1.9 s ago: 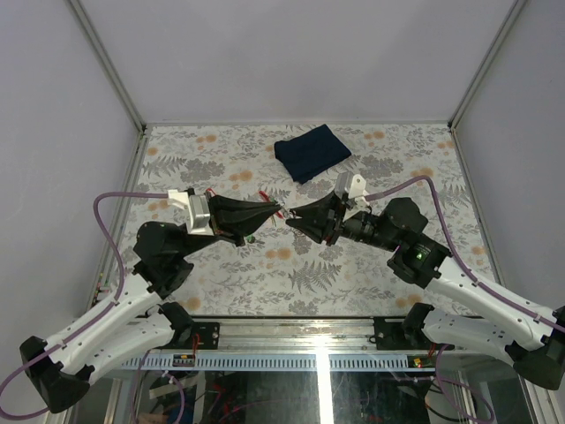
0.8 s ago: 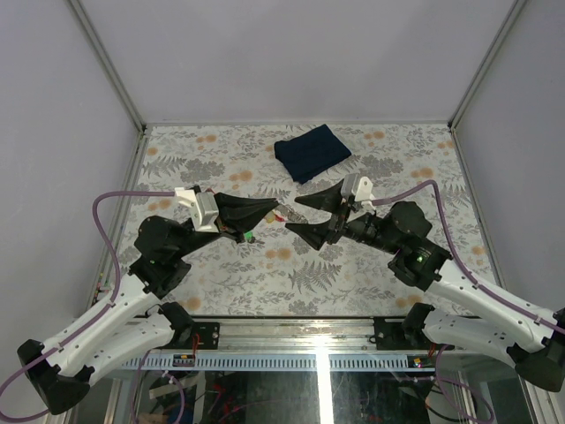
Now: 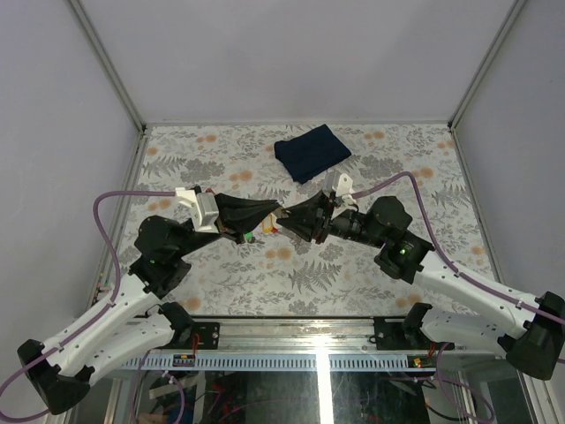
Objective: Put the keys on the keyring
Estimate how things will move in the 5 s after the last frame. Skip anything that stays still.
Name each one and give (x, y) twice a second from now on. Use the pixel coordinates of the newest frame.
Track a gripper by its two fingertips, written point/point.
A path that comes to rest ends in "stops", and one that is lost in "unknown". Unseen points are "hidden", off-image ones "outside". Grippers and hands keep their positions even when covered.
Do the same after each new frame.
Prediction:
metal keyring holder with red handle: (284, 221) (287, 218) (290, 216) (291, 212) (291, 209) (293, 208) (294, 209) (292, 215) (292, 223) (283, 221) (274, 219)
key with yellow tag: (267, 224) (268, 216) (268, 211) (267, 208) (270, 203) (272, 202) (274, 202) (270, 209) (268, 219) hidden hidden
robot's left gripper: (279, 202)/(279, 203) (277, 197)/(277, 198) (274, 191)/(275, 192) (275, 184)/(276, 185) (278, 181)/(279, 182) (278, 179)/(279, 180) (278, 180)/(279, 181) (282, 181)/(282, 181) (280, 191)/(280, 191) (281, 199)/(282, 200) (276, 205)/(276, 206)
robot's right gripper: (277, 219)/(279, 212) (279, 212)/(281, 207) (282, 206)/(285, 201) (287, 201)/(289, 197) (285, 198)/(287, 196) (288, 195)/(289, 193) (290, 197)/(291, 196) (286, 202)/(287, 200) (287, 209)/(290, 205) (298, 221)/(303, 208) (298, 215)/(299, 203)

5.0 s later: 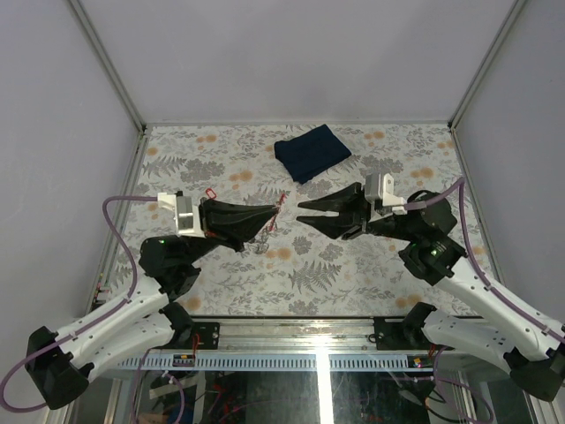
metal keyring holder with red handle: (274, 219) (279, 234) (279, 239) (273, 237) (284, 232) (295, 237) (315, 248) (315, 255) (305, 260) (310, 256) (306, 236)
key with yellow tag: hidden hidden (275, 233) (270, 233) (279, 225) hidden (323, 245) hidden (300, 252) (307, 246) (303, 234)
robot's left gripper: (276, 206)/(276, 207) (278, 213)/(278, 214) (278, 214)/(278, 215) (279, 214)/(279, 215) (270, 210)/(272, 220) (271, 208)/(275, 219) (267, 213)/(278, 230) (289, 235)/(297, 253) (296, 239)/(299, 246) (286, 232)/(290, 242) (283, 229)/(288, 242)
robot's right gripper: (297, 216)/(299, 204) (286, 225)/(285, 211) (281, 224)/(280, 215) (277, 222)/(277, 222) (285, 218)/(285, 218) (305, 219)/(305, 219) (315, 241)/(315, 241) (308, 242)/(308, 242) (308, 246)/(308, 246) (318, 244)/(318, 244) (312, 233)/(312, 233)

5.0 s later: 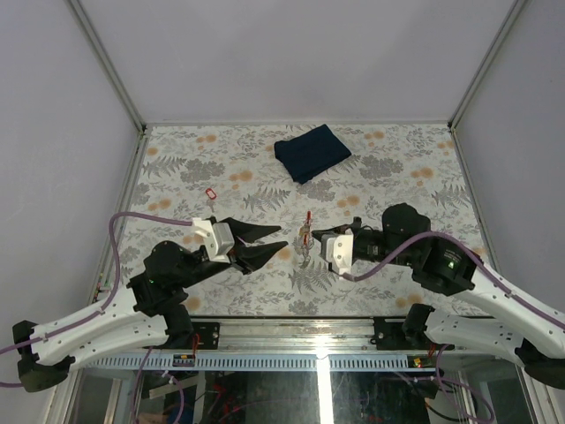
metal keyring holder with red handle: (306, 236) (306, 233) (310, 242) (312, 257) (316, 256) (314, 260) (311, 263) (311, 266) (312, 265) (315, 263) (312, 251)
key with green tag: hidden (249, 235) hidden (249, 235) (249, 235) (249, 235) (249, 235) (252, 237) (256, 234) (261, 229) (265, 225)
robot's left gripper: (283, 229)/(288, 242) (279, 219)/(287, 232) (267, 215)/(278, 223) (234, 216)/(247, 216) (244, 225)/(255, 227) (249, 224)/(258, 228) (245, 232)/(253, 235) (246, 232)/(253, 236) (250, 233)/(251, 234) (256, 223)/(257, 224) (262, 210)/(263, 211)
robot's right gripper: (312, 233)/(312, 233) (310, 230)/(310, 230) (313, 226)/(313, 226) (318, 234)/(318, 234) (321, 240)/(321, 240) (319, 245)/(319, 245) (318, 248)/(318, 248) (317, 251)/(317, 251) (318, 252)/(318, 252) (319, 251)/(319, 251) (311, 231)/(311, 231)

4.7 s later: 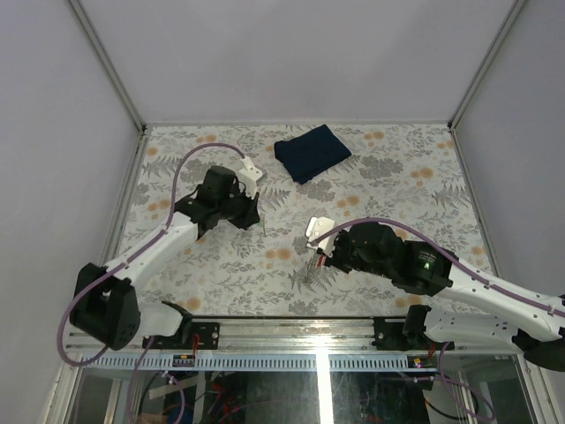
metal keyring holder with red handle: (315, 262) (310, 242) (304, 223) (301, 209) (303, 206) (306, 206) (303, 206) (301, 208) stops
key with green tag: (263, 226) (267, 223) (271, 221) (280, 219) (290, 213) (290, 198) (292, 201) (293, 201) (292, 201) (290, 199) (287, 196)
robot's left gripper: (259, 218)/(259, 219) (262, 204)/(262, 205) (262, 206)/(262, 207) (286, 218)/(287, 219) (293, 207)/(294, 208) (288, 190)/(288, 191) (292, 192)/(293, 193) (295, 191)/(296, 192) (292, 191)/(293, 191) (292, 190)/(292, 191) (286, 186)/(287, 187)
robot's right gripper: (319, 248)/(319, 248) (306, 221)/(306, 221) (301, 203)/(301, 203) (298, 195)/(298, 195) (303, 184)/(303, 184) (303, 186)/(303, 186) (301, 191)/(301, 191) stops

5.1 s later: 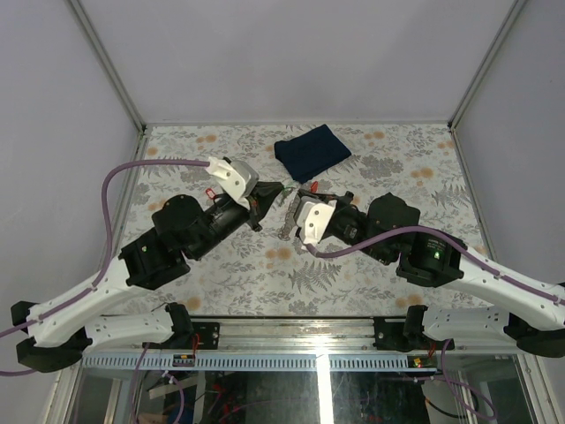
metal keyring holder with red handle: (298, 208) (318, 197) (333, 200) (341, 209) (340, 214) (339, 217) (339, 217) (339, 218) (337, 219) (327, 223) (326, 220)
key with green tag: (284, 193) hidden (283, 282) (280, 275) (279, 275) (278, 276) (278, 276) (278, 276) (280, 258) (277, 237) (280, 252)
robot's left gripper: (283, 184)/(284, 185) (275, 203)/(276, 204) (281, 272)/(282, 273) (280, 268)/(280, 269) (274, 258)/(284, 263) (277, 261)/(288, 263) (279, 264)/(285, 264) (282, 264)/(283, 264) (286, 250)/(286, 250) (274, 222)/(274, 222) (284, 238)/(285, 239)
robot's right gripper: (299, 191)/(299, 191) (319, 181)/(319, 181) (343, 181)/(343, 181) (350, 191)/(350, 191) (349, 198)/(349, 198) (348, 201)/(348, 201) (347, 202)/(347, 202) (347, 202)/(347, 202) (346, 203)/(346, 203) (333, 205)/(333, 205) (331, 203)/(331, 203)

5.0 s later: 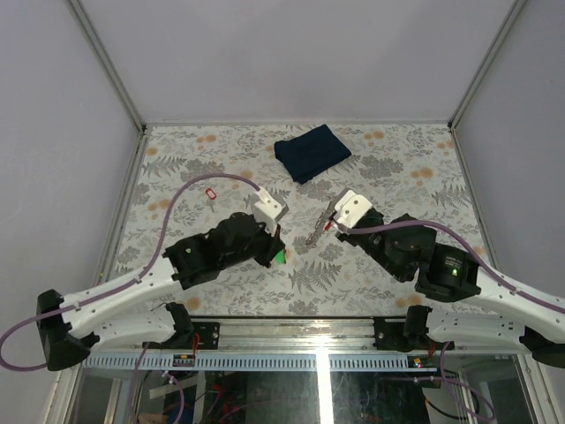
metal keyring holder with red handle: (327, 219) (335, 216) (334, 215) (333, 215) (334, 215) (335, 215) (337, 217) (332, 221) (323, 223) (308, 221) (292, 218)
key with green tag: (281, 255) (273, 289) (274, 288) (275, 287) (275, 287) (275, 287) (275, 287) (278, 276) (280, 258) (273, 237) (266, 215)
robot's left gripper: (284, 244)/(284, 245) (279, 279)/(279, 279) (282, 276)/(285, 278) (280, 274)/(285, 277) (280, 275)/(284, 278) (281, 277)/(284, 279) (280, 279)/(281, 280) (286, 269)/(287, 269) (283, 245)/(284, 246) (267, 219)/(267, 220) (263, 204)/(264, 205)
robot's right gripper: (333, 202)/(333, 202) (343, 198)/(343, 198) (344, 200)/(344, 200) (343, 200)/(343, 200) (343, 200)/(343, 200) (343, 200)/(343, 200) (343, 201)/(343, 201) (341, 202)/(341, 202) (325, 213)/(325, 213) (307, 213)/(307, 213) (289, 201)/(289, 201)

